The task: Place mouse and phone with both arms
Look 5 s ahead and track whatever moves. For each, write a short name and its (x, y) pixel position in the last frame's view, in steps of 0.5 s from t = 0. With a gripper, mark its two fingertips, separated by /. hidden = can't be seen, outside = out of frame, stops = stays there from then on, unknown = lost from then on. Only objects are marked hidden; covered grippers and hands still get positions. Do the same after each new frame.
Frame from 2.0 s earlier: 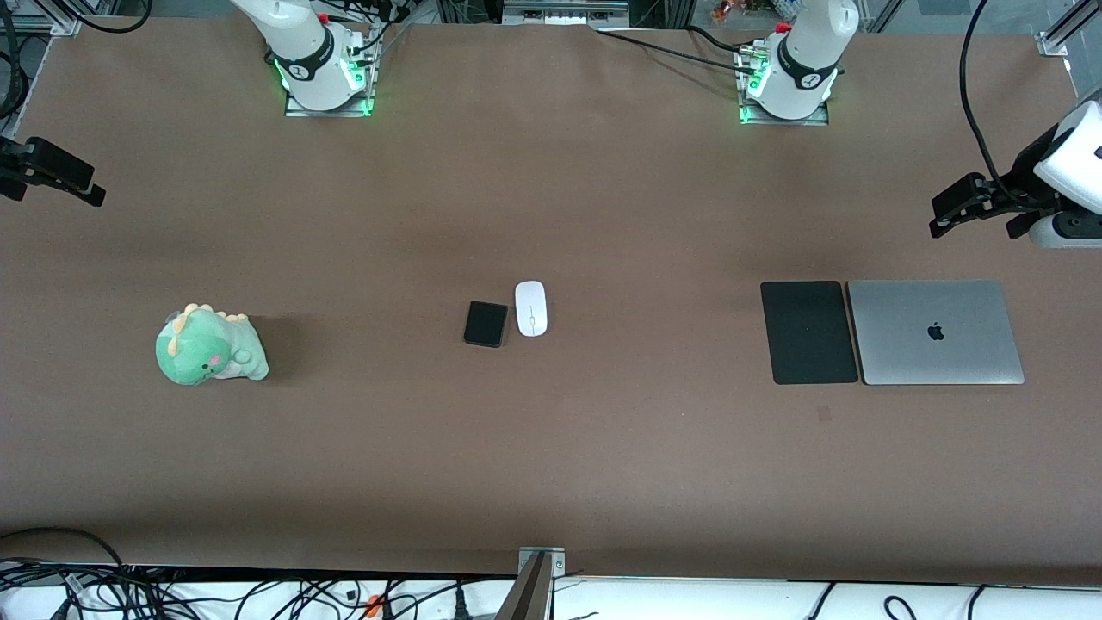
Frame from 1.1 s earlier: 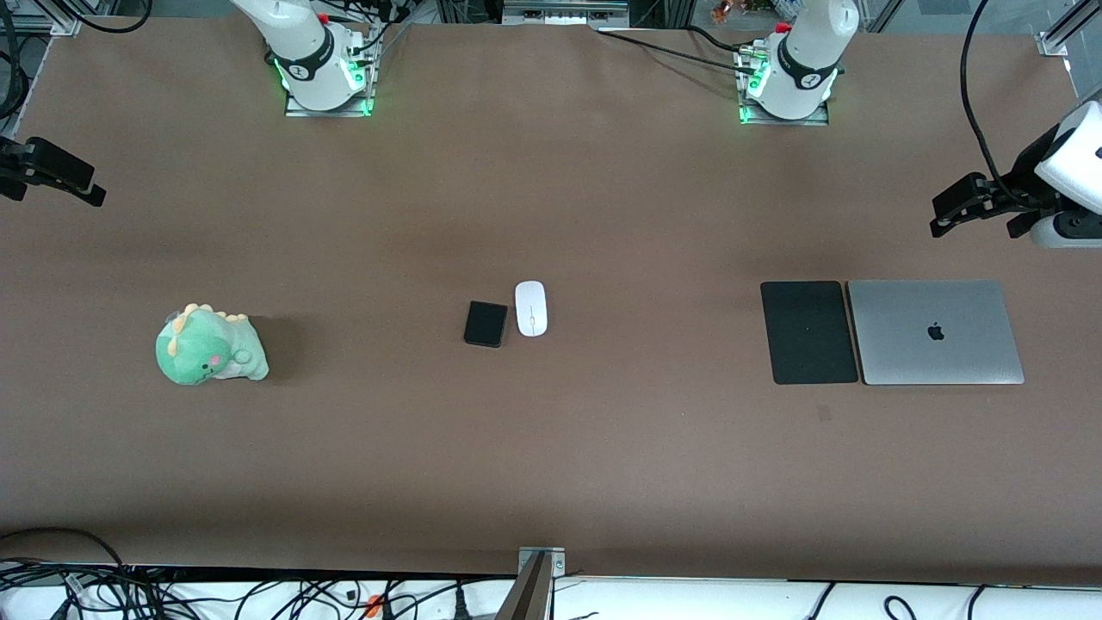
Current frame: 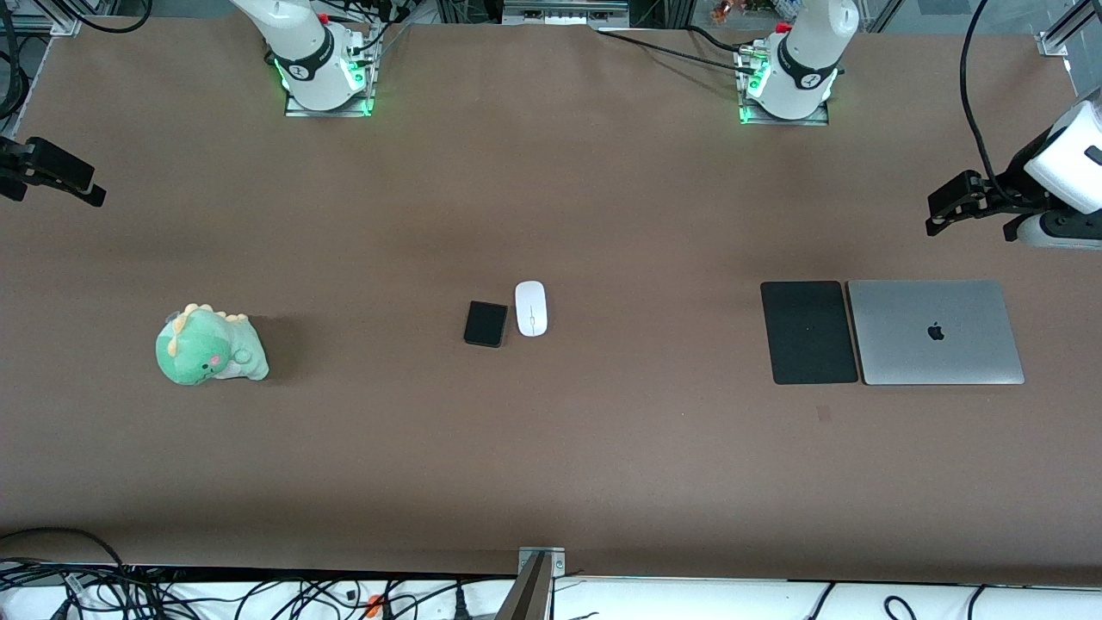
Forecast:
white computer mouse: (530, 308) (530, 308) (530, 308) (530, 308) (530, 308) (530, 308) (530, 308) (530, 308) (530, 308) (530, 308) (549, 320)
robot's left gripper: (931, 229)/(1003, 233) (929, 229)/(1001, 233) (928, 227)/(1000, 231) (920, 224)/(991, 229) (776, 237)/(837, 246) (617, 272)/(670, 272) (539, 275)/(586, 269) (513, 283)/(557, 274) (510, 290)/(552, 281) (512, 296)/(553, 286) (519, 299)/(551, 293)
robot's right gripper: (26, 194)/(99, 199) (26, 194)/(99, 200) (24, 194)/(97, 199) (26, 194)/(99, 199) (26, 196)/(98, 201) (25, 196)/(98, 201) (32, 201)/(104, 205) (68, 216)/(137, 218) (127, 263)/(191, 261) (185, 312)/(243, 309) (212, 339)/(267, 335)

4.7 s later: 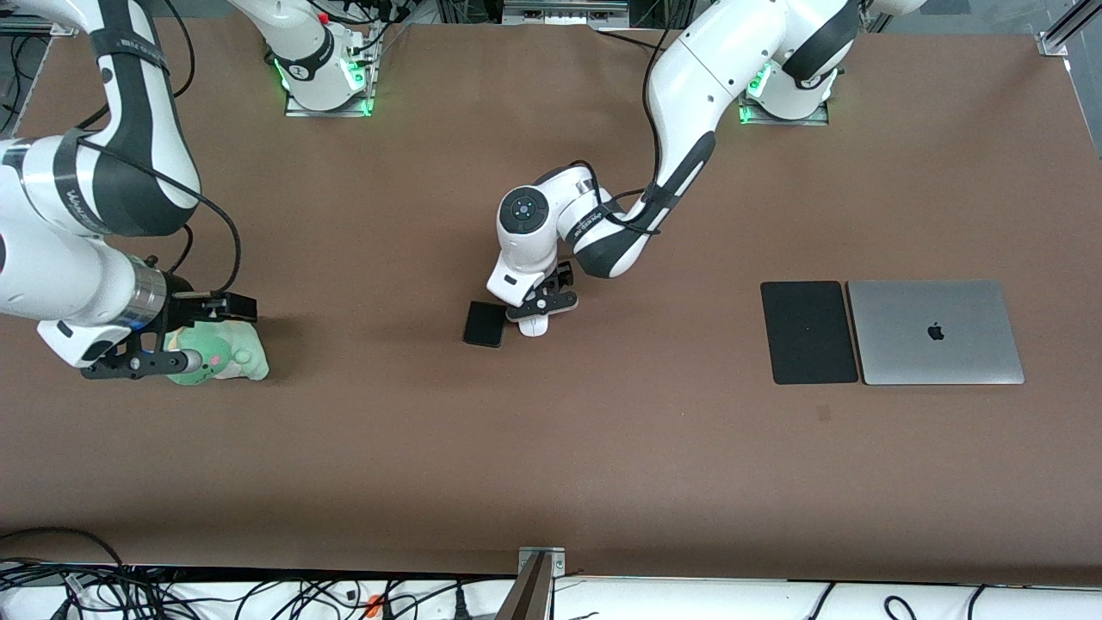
white computer mouse: (530, 308) (559, 325) (588, 343) (616, 360) (700, 355) (784, 350) (818, 345) stops
small black phone: (486, 324) (486, 324) (486, 324) (486, 324) (486, 324) (486, 324) (486, 324) (486, 324) (486, 324) (480, 326) (419, 344)
robot's left gripper: (515, 297)/(554, 288) (521, 300)/(549, 295) (531, 321)/(560, 317) (601, 341)/(632, 339) (722, 329)/(754, 334) (795, 320)/(826, 325) (808, 326)/(838, 330) (805, 322)/(839, 327) (818, 325)/(868, 332) (863, 328)/(924, 333) (892, 255)/(965, 261)
robot's right gripper: (194, 321)/(251, 317) (225, 347)/(279, 343) (261, 353)/(314, 354) (324, 354)/(373, 361) (393, 342)/(441, 350) (437, 333)/(483, 339) (457, 328)/(502, 333) (459, 328)/(503, 332) (463, 326)/(504, 330) (462, 329)/(498, 333) (404, 352)/(443, 353)

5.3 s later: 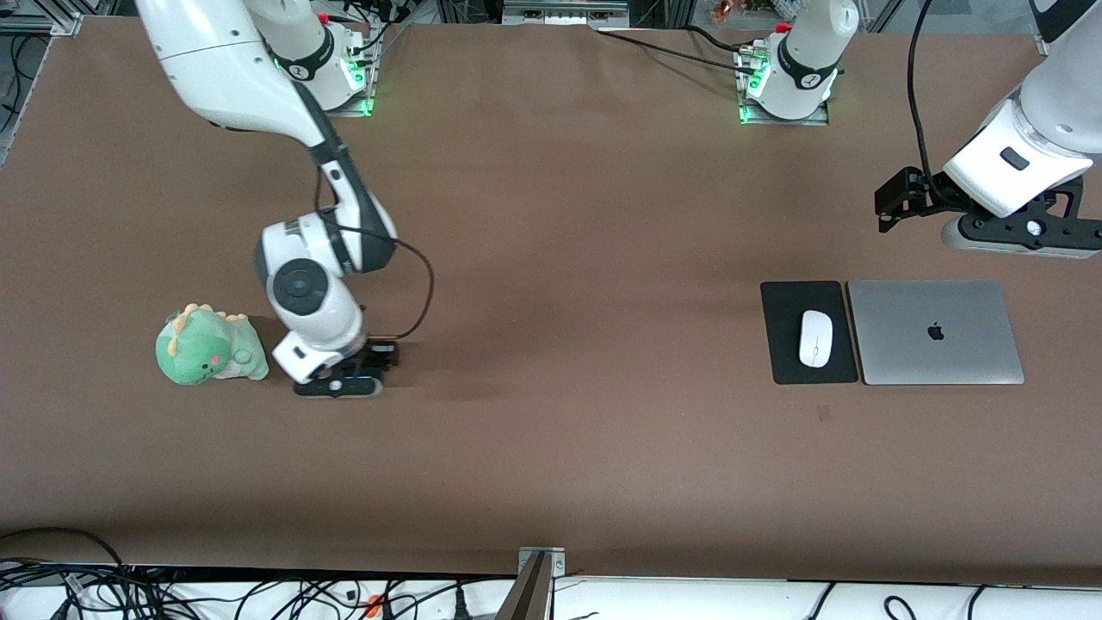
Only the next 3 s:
small black phone: (360, 362) (329, 358) stops
robot's left gripper: (884, 225)/(961, 231) (916, 210)/(991, 215) (930, 208)/(1005, 212) (929, 219)/(1003, 222) stops
robot's right gripper: (340, 368)/(380, 368) (309, 364)/(346, 365) (301, 361)/(344, 360) (291, 364)/(338, 364) (253, 362)/(303, 361) (180, 305)/(235, 305) (76, 243)/(142, 244)

